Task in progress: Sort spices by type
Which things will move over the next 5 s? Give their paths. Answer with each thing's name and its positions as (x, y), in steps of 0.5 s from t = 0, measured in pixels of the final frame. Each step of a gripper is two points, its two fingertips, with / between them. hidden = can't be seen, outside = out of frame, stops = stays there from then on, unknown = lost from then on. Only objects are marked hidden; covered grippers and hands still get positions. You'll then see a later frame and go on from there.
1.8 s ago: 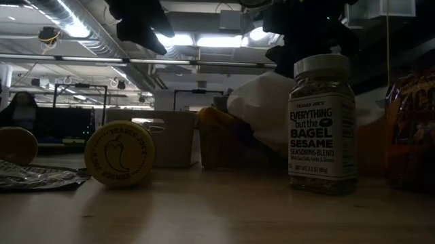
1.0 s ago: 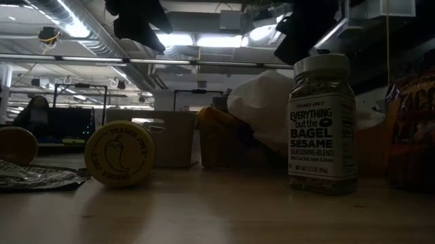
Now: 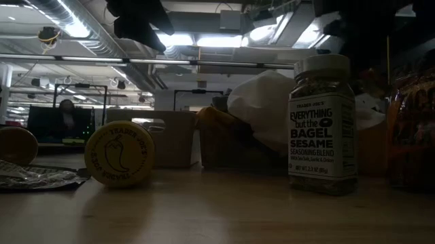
robot's left gripper: (166, 49)/(174, 34) (170, 45)/(178, 29) (169, 46)/(178, 29) (169, 46)/(178, 30) (169, 46)/(180, 27) (218, 20)/outside (250, 18)/outside (273, 41)/(298, 18) (254, 75)/(280, 60) (250, 89)/(277, 78) (247, 102)/(271, 95)
robot's right gripper: (357, 69)/(355, 69) (364, 108)/(361, 107) (363, 114)/(361, 114) (364, 115)/(362, 114) (371, 116)/(361, 113) (370, 78)/(361, 79) (378, 41)/(370, 46) (380, 30)/(372, 36) (369, 47)/(361, 53) (365, 40)/(356, 46) (364, 38)/(355, 45)

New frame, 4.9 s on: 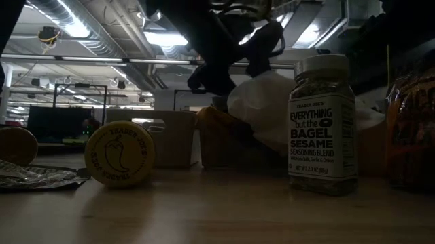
gray sock: (245, 108) (245, 97) (246, 85) (246, 83) (246, 81) (246, 81) (246, 81) (247, 79) (247, 79) (247, 79) (243, 82)
spice jar with dark green lid: (235, 112) (247, 94) (260, 76) (270, 69) (284, 59) (286, 58) (287, 58) (293, 54) (294, 53) (294, 53) (305, 51)
robot's left gripper: (247, 101)/(274, 93) (253, 100)/(263, 96) (265, 77)/(277, 72) (273, 71)/(284, 66) (281, 62)/(291, 58) (282, 63)/(291, 59) (282, 63)/(292, 59) (286, 60)/(296, 54) (287, 58)/(297, 53) (286, 59)/(297, 53) (283, 62)/(296, 56)
robot's right gripper: (363, 38)/(355, 45) (364, 38)/(355, 45) (364, 43)/(354, 50) (338, 51)/(331, 56) (323, 64)/(316, 68) (319, 55)/(312, 60) (320, 54)/(310, 62) (317, 56)/(298, 63) (317, 59)/(298, 65) (313, 60)/(302, 64) (315, 58)/(303, 62)

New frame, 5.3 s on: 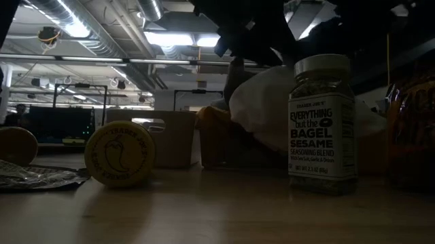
spice jar with dark green lid: (313, 49) (360, 45) hidden hidden hidden hidden hidden hidden hidden hidden hidden
robot's left gripper: (281, 64)/(297, 57) (280, 65)/(294, 61) (275, 72)/(289, 69) (273, 74)/(287, 71) (273, 74)/(287, 71) (273, 74)/(287, 71) (273, 74)/(287, 71) (285, 51)/(300, 45) (300, 7)/outside outside outside
robot's right gripper: (334, 55)/(322, 60) (401, 22)/(383, 37) outside outside outside outside outside outside outside outside outside

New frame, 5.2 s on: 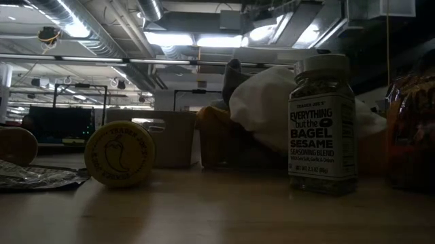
Everything but the Bagel seasoning jar: (322, 125) (322, 125) (323, 125) (323, 125) (329, 126) (337, 126) (346, 127) stops
robot's left gripper: outside (286, 43)/outside (290, 72)/(329, 44) (291, 77)/(329, 51) (311, 91)/(352, 69) (314, 97)/(355, 79) (322, 85)/(362, 66) (322, 85)/(362, 67) (322, 85)/(362, 67) (322, 85)/(362, 67) (327, 91)/(366, 72)
robot's right gripper: outside outside outside outside outside outside outside outside/(391, 5) (363, 64)/(341, 58) (363, 72)/(336, 66) (364, 70)/(336, 65)

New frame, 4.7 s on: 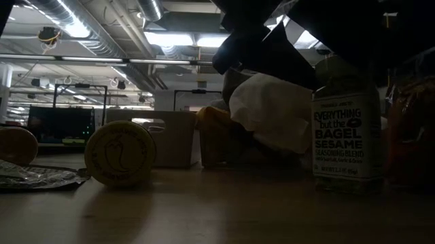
Everything but the Bagel seasoning jar: (347, 125) (351, 126) (357, 126) (334, 127) (326, 127) (319, 126) (271, 65) (78, 3) hidden hidden hidden
robot's left gripper: (323, 85)/(362, 67) (327, 93)/(367, 74) (336, 88)/(375, 71) (331, 92)/(383, 66) (322, 100)/(376, 76) (309, 112)/(344, 103) (303, 59)/(330, 33) outside outside outside outside
robot's right gripper: (363, 69)/(335, 65) (366, 71)/(337, 66) (368, 71)/(339, 67) (362, 63)/(334, 61) (372, 67)/(340, 64) (378, 72)/(345, 68) (382, 35)/(346, 39) (400, 28)/(356, 37) stops

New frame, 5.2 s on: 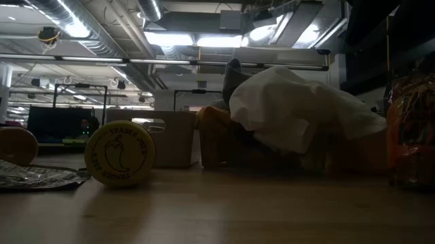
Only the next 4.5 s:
orange taco seasoning packet: (413, 129) (413, 129) (413, 129) (413, 129) (413, 129) (413, 129) (413, 129) (411, 133) (410, 120) (406, 46)
robot's left gripper: outside outside outside outside outside (133, 14)/outside (135, 14)/outside (136, 14)/outside (137, 14)/outside (140, 14)/outside
robot's right gripper: (399, 27)/(355, 36) (399, 27)/(355, 36) outside/(361, 14) outside outside outside (431, 36)/(424, 50) (434, 108)/(428, 114) (429, 131)/(428, 130) (418, 44)/(417, 44)

